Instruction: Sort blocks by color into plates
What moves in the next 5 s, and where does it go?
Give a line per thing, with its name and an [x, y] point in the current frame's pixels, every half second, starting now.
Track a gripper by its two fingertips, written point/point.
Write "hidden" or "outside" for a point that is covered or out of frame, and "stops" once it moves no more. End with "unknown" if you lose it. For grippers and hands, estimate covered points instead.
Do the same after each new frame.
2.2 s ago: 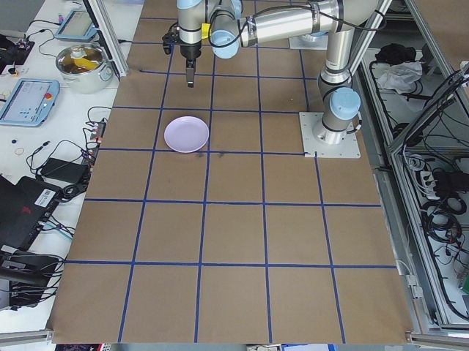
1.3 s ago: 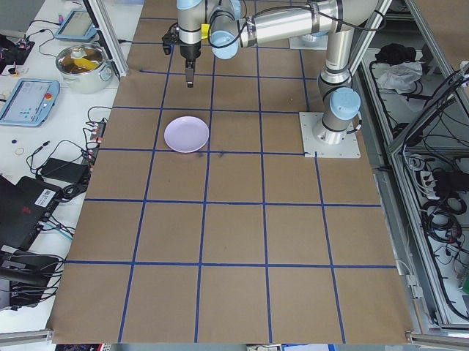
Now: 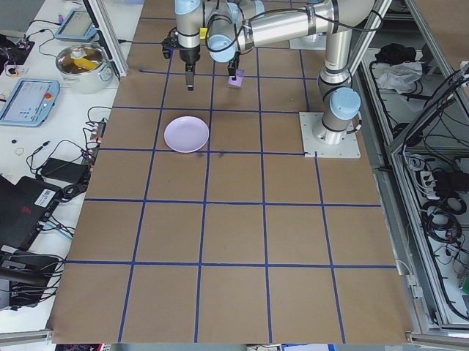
purple block: [236, 78] [237, 81] [237, 84] [237, 84] [237, 84] [237, 84] [237, 84] [237, 84] [233, 86] [228, 88] [218, 93]
left gripper: [191, 91]/[191, 86] [192, 90]/[192, 86] [193, 89]/[193, 85] [207, 87]/[207, 83] [221, 84]/[221, 80] [233, 82]/[234, 78] [235, 84]/[235, 80] [236, 87]/[237, 82] [232, 89]/[233, 84] [227, 90]/[228, 86] [218, 95]/[220, 91]

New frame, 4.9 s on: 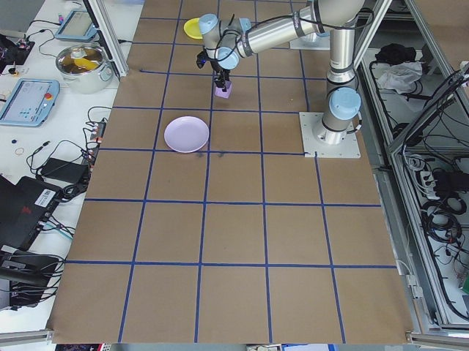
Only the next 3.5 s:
purple block: [224, 89] [200, 107] [184, 120] [185, 123] [189, 131] [192, 137] stops
left gripper: [224, 91]/[225, 87] [200, 109]/[203, 105] [183, 123]/[187, 118] [181, 129]/[187, 121] [181, 115]/[186, 109] [182, 102]/[184, 97] [185, 89]/[186, 85] [186, 82]/[188, 78]

